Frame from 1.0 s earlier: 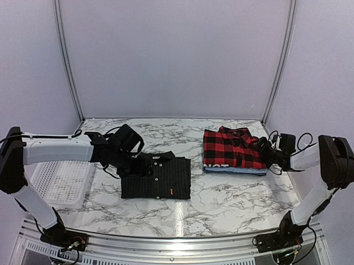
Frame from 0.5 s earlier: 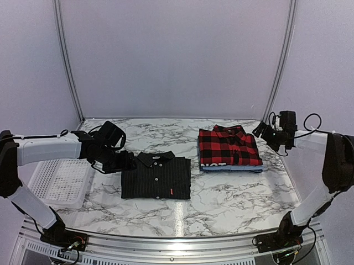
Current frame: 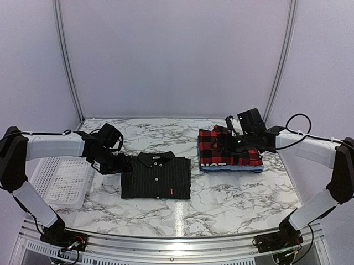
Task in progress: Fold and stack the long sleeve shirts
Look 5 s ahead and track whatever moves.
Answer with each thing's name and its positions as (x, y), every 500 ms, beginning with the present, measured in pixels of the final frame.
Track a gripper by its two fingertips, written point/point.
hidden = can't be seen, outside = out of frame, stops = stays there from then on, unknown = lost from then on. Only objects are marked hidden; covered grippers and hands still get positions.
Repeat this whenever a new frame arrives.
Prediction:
black pinstriped shirt: (156, 176) (156, 176) (156, 176) (157, 175) (156, 167) (184, 153) (219, 141) (230, 139) (234, 139) (233, 142) (233, 143)
robot's left gripper: (116, 172)/(132, 170) (117, 177)/(133, 176) (123, 178)/(135, 176) (133, 178)/(133, 178) (135, 161)/(135, 161) (156, 129)/(156, 129) (203, 129)/(203, 129) (209, 133)/(209, 133) (212, 134)/(212, 134) (195, 136)/(208, 130) (166, 131)/(181, 124)
robot's right gripper: (211, 146)/(227, 149) (183, 174)/(199, 174) (180, 175)/(192, 176) (181, 173)/(182, 173) (176, 158)/(176, 158) (200, 132)/(201, 132) (246, 132)/(246, 132) (254, 134)/(254, 134) (259, 132)/(259, 132) (253, 133)/(271, 135) (211, 126)/(231, 127)

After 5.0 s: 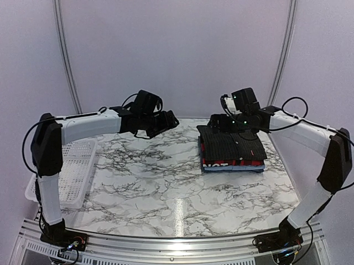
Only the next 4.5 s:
black pinstriped shirt: (233, 143) (233, 143) (238, 143) (250, 141) (256, 140) stops
red and black plaid shirt: (231, 147) (231, 147) (236, 147) (248, 145) (255, 145) stops
light blue shirt: (231, 153) (231, 153) (236, 153) (248, 151) (254, 150) stops
robot's left gripper: (163, 130)/(178, 123) (134, 137)/(149, 129) (131, 140)/(147, 132) (133, 141)/(148, 133) (133, 141)/(148, 133) (134, 135)/(150, 128) (118, 114)/(136, 108) (103, 116)/(122, 112) stops
robot's right gripper: (208, 126)/(227, 126) (176, 145)/(195, 143) (183, 150)/(201, 148) (204, 151)/(222, 150) (208, 148)/(226, 148) (204, 129)/(223, 129) (221, 104)/(241, 106) (228, 110)/(247, 111) (231, 110)/(250, 111) (231, 110)/(251, 111)

